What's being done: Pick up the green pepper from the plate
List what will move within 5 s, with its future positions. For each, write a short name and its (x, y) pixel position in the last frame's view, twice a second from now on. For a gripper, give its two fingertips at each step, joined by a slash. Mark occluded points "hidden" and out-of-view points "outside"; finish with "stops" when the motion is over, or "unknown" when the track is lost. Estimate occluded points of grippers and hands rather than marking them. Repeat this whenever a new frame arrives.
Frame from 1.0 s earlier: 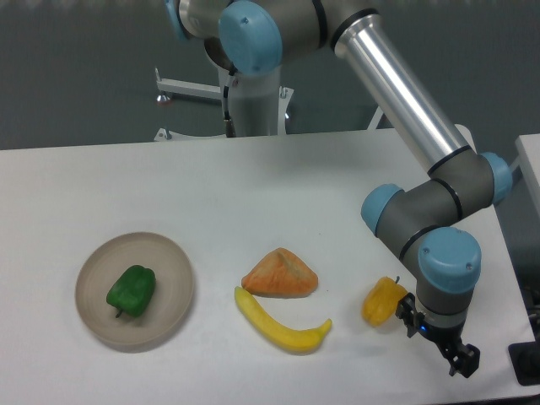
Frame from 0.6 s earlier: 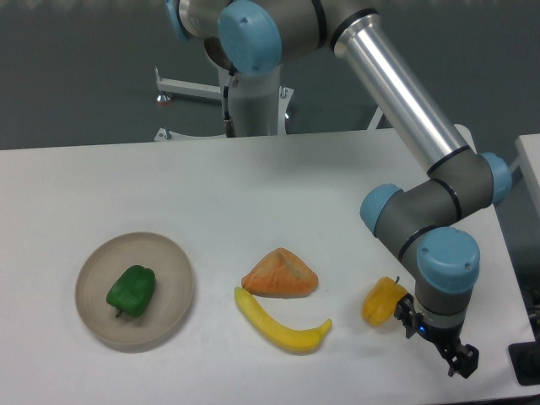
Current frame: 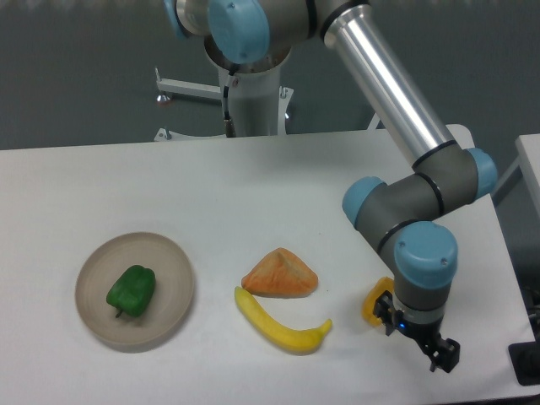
green pepper: (132, 290) (132, 290) (132, 290) (132, 290) (132, 290) (132, 290) (132, 290) (132, 291) (132, 291) (131, 291) (159, 287)
gripper: (436, 366)/(395, 333) (382, 355)/(339, 328) (300, 325)/(253, 307) (220, 308)/(173, 291) (179, 288)/(134, 270) (163, 286)/(119, 267) (161, 289)/(119, 272) (158, 289)/(116, 273) (153, 290)/(121, 278) (144, 288)/(126, 281) (168, 285)/(150, 278)

